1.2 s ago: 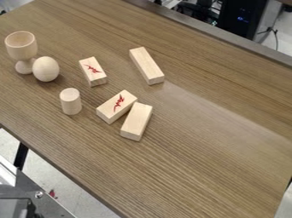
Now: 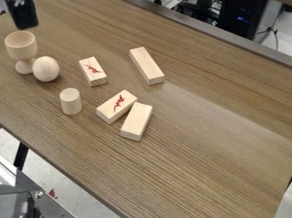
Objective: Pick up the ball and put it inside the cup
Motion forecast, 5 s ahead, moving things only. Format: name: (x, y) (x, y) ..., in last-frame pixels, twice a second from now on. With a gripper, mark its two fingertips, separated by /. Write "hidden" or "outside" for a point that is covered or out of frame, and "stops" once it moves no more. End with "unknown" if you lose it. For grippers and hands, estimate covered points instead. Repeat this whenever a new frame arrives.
wooden ball: (46, 69) (46, 69) (46, 69) (46, 71) (48, 73) (45, 67) (38, 54) (31, 41) (26, 28) (24, 19) (19, 24)
black robot gripper: (28, 27)/(32, 1) (36, 54)/(42, 28) (42, 66)/(48, 41) (39, 71)/(46, 48) (39, 83)/(46, 61) (39, 77)/(44, 57) (32, 64)/(37, 44) (25, 51)/(30, 31) (21, 39)/(25, 19) (20, 30)/(23, 11) (14, 34)/(17, 15)

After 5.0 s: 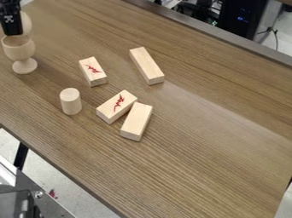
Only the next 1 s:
wooden ball: (19, 24) (18, 31) (18, 38)
black robot gripper: (14, 34)/(17, 15) (12, 40)/(16, 20) (13, 46)/(15, 25)

